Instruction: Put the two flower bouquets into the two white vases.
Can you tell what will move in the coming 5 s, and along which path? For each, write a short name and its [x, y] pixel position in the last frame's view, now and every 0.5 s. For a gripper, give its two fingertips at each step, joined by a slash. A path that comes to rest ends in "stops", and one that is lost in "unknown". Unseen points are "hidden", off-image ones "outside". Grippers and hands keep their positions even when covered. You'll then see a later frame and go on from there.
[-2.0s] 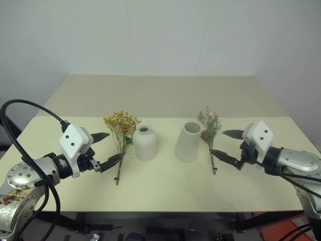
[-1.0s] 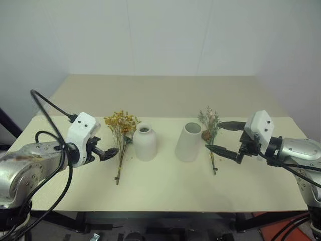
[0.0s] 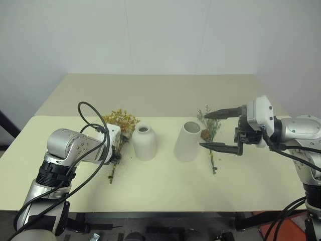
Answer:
yellow flower bouquet: [119, 136] [110, 111] [116, 53] [130, 45] [135, 53] [138, 61] [140, 69] [140, 76] [143, 102] [145, 101] [145, 101]
left gripper: [116, 156]/[121, 158] [107, 135]/[111, 137] [124, 88]/[129, 89] [137, 84]/[141, 85] [141, 94]/[145, 96] [143, 104]/[147, 105] [143, 109]/[147, 110] [143, 111]/[146, 113] [138, 113]/[153, 120] [127, 126]/[147, 139] [133, 108]/[146, 128]
right gripper: [204, 116]/[199, 144] [203, 119]/[200, 146] [203, 120]/[200, 147] [202, 122]/[200, 149] [202, 124]/[200, 151] stops

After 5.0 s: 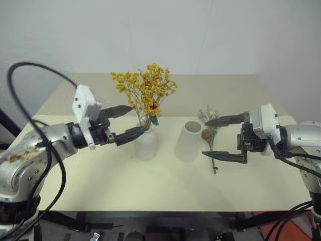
green bouquet with pine cone: [210, 133] [210, 133] [210, 133] [210, 133] [210, 133] [210, 133] [210, 133] [208, 133] [204, 126] [221, 85] [231, 40]
left gripper: [133, 108]/[146, 128] [156, 119]/[164, 140] [152, 124]/[160, 149] [145, 117]/[152, 142] [163, 134]/[167, 159] [169, 135]/[175, 159] [169, 134]/[175, 159] [172, 135]/[179, 161] [175, 138]/[181, 165] [173, 134]/[180, 160] [176, 132]/[183, 159]
right gripper: [204, 124]/[202, 152] [226, 133]/[223, 159] [239, 131]/[232, 152] [238, 133]/[231, 151] [232, 132]/[224, 148] [224, 137]/[212, 147] [216, 147]/[206, 155] [213, 151]/[209, 155] [216, 144]/[214, 147] [220, 111]/[218, 114] [215, 78]/[212, 80]

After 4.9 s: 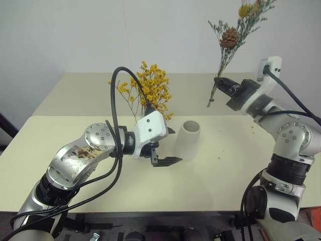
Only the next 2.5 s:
green bouquet with pine cone: [233, 40] [221, 41] [204, 53] [198, 74] [192, 95] [187, 111]
left gripper: [176, 132]/[183, 159] [179, 132]/[186, 160] [177, 130]/[185, 158] [170, 125]/[177, 153] [162, 120]/[170, 148] [152, 117]/[158, 146]
right gripper: [217, 77]/[214, 79] [206, 80]/[203, 82] [194, 97]/[191, 100] [204, 101]/[197, 108] [214, 105]/[203, 117] [224, 108]/[212, 123]

